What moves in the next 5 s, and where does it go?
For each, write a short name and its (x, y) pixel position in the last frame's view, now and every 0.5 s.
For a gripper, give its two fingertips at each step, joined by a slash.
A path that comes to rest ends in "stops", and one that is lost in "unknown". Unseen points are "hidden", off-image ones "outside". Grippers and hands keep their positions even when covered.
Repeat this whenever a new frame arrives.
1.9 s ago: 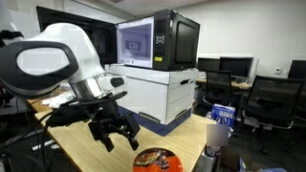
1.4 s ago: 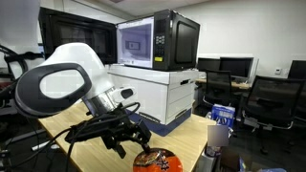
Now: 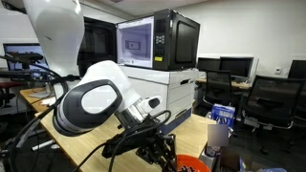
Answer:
orange instant noodle bowl: (185, 170) (185, 170) (173, 168) (161, 165) (148, 161) (150, 143) (151, 124) (146, 114) (138, 103) (128, 86) (120, 70)
gripper: (175, 169)/(167, 170) outside (168, 170)/(165, 170) (150, 164)/(148, 165) (135, 155)/(132, 156) (135, 134)/(133, 135) (138, 115)/(136, 116) (134, 107)/(132, 108) (126, 97)/(125, 98) (118, 77)/(116, 78) (108, 60)/(106, 62)

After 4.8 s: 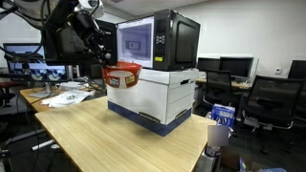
orange instant noodle bowl: (122, 75) (116, 64) (116, 60) (117, 56) (120, 53) (126, 54) (129, 54) (135, 51) (140, 49) (141, 50) (142, 52)
gripper: (111, 66)/(110, 67) (105, 55)/(103, 56) (103, 50)/(102, 51) (104, 49)/(102, 50) (107, 46)/(105, 47) (114, 48)/(112, 49) (118, 49)/(117, 51) (124, 49)/(123, 50) (133, 47)/(132, 49) (134, 48)/(132, 50) (141, 45)/(133, 54)

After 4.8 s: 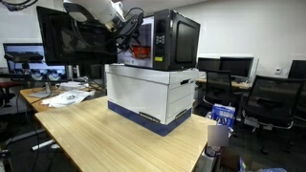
gripper: (138, 44)/(133, 51) (143, 47)/(132, 58) (144, 47)/(132, 58) (143, 42)/(130, 53) (140, 40)/(127, 51) (137, 38)/(122, 51) (132, 36)/(115, 49) (130, 19)/(111, 33) (134, 6)/(111, 18) (129, 6)/(104, 11) (126, 16)/(104, 16)

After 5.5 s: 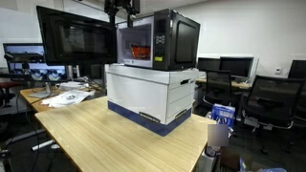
gripper: (129, 27)/(113, 27) (132, 34)/(120, 35) (131, 36)/(125, 38) (127, 32)/(121, 34) (126, 32)/(120, 34) (111, 18)/(103, 18) (96, 7)/(81, 4) (76, 3)/outside (63, 3)/outside (58, 2)/outside (54, 2)/outside

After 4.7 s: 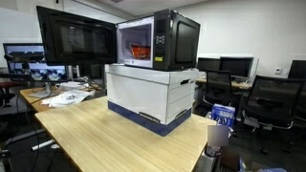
gripper: (56, 2)/outside (49, 1)/outside outside outside outside outside (65, 14)/(65, 14) (69, 15)/(68, 15) (69, 13)/(69, 13) (70, 16)/(70, 16) (77, 20)/(77, 20)

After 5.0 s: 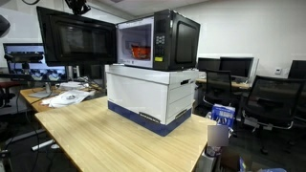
black microwave door: (77, 39) (79, 38) (87, 38) (109, 37) (130, 40) (132, 41) stops
gripper: (77, 20)/(77, 20) (85, 21)/(84, 21) (92, 22)/(92, 21) (105, 26)/(104, 26) (115, 31)/(114, 31) (126, 26)/(125, 26) (132, 26)/(132, 26) (125, 31)/(125, 31) (111, 22)/(111, 23) (97, 16)/(97, 16) (86, 10)/(86, 10)

